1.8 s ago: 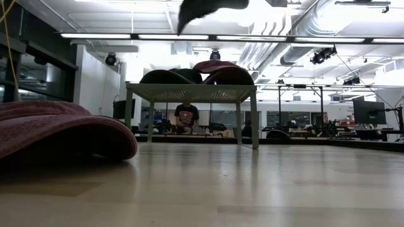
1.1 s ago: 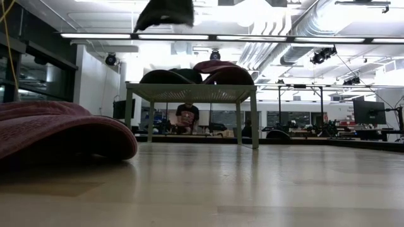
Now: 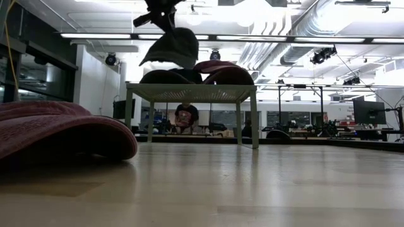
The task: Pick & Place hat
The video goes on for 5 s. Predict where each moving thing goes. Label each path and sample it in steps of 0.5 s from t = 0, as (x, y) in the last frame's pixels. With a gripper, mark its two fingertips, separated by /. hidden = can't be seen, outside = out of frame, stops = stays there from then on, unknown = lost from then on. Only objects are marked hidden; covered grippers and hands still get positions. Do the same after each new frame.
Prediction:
robot's left gripper: (174, 39)/(175, 39) (175, 47)/(176, 47) (174, 48)/(176, 48) (170, 48)/(178, 46) (169, 37)/(177, 34) (144, 17)/(151, 14) (124, 11)/(132, 5) (72, 36)/(80, 26) (59, 74)/(32, 66) (48, 112)/(14, 111) (48, 132)/(13, 136)

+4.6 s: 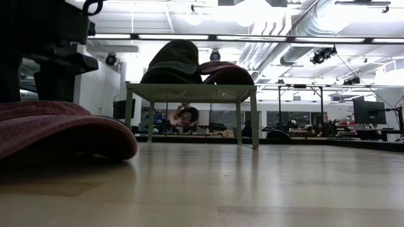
red cap: (60, 132) (60, 132) (60, 132) (62, 124) (129, 29) (137, 3) hidden (139, 2) (137, 7) (135, 13) (136, 14)
robot's left gripper: (50, 117)/(17, 118) (48, 133)/(13, 137) (37, 134)/(35, 134) (55, 86)/(55, 86) outside outside outside outside outside outside outside

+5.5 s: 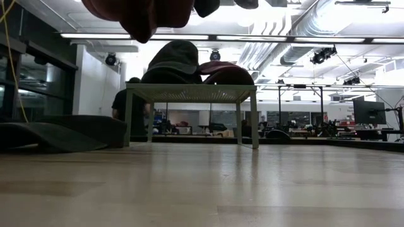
red cap: (139, 14) (145, 13) (177, 13) (189, 11) (202, 9) (212, 7) (218, 6) (225, 9) (226, 17) (223, 29) (220, 40)
robot's left gripper: outside outside outside outside outside outside outside stops
robot's right gripper: outside outside outside outside outside outside outside outside outside outside (223, 15)/(222, 16)

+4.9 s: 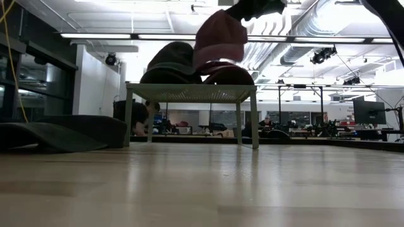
red cap: (220, 39) (220, 44) (220, 47) (220, 47) (221, 47) (221, 49) stops
robot's right gripper: (223, 12)/(223, 13) (224, 25)/(223, 25) (225, 31)/(223, 34) (228, 27)/(227, 29) (229, 24)/(228, 27) (229, 30)/(228, 32) (229, 27)/(229, 34) (231, 21)/(231, 28) (236, 9)/(236, 16) (236, 14)/(237, 17) (226, 24)/(226, 24)

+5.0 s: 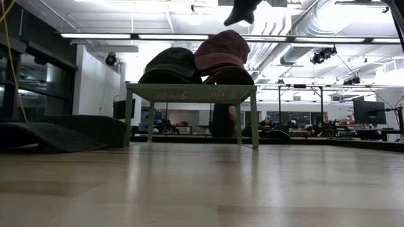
red cap: (222, 52) (223, 53) (223, 54) (223, 54) (223, 54) (223, 54) (223, 54) (223, 54) (226, 55) (230, 56) (230, 57)
robot's left gripper: outside outside outside (162, 9)/(168, 3) (122, 33)/(130, 29) (69, 70)/(84, 69) (61, 105)/(77, 109) (68, 115)/(81, 116) (63, 119)/(73, 118) (55, 123)/(61, 124) (45, 121)/(47, 121)
robot's right gripper: (226, 24)/(226, 24) (226, 39)/(226, 39) (231, 15)/(231, 15) outside outside outside outside outside outside stops

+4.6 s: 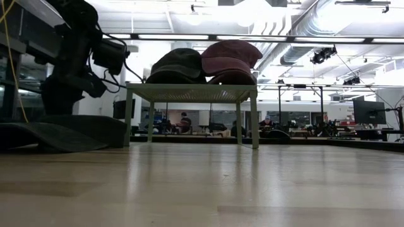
dark green cap: (66, 134) (61, 132) (57, 131) (56, 108) (81, 38) hidden hidden hidden hidden hidden hidden
robot's left gripper: (53, 122)/(59, 123) (43, 120)/(43, 120) (27, 114)/(27, 114) (29, 74)/(29, 74) outside outside outside outside outside outside outside

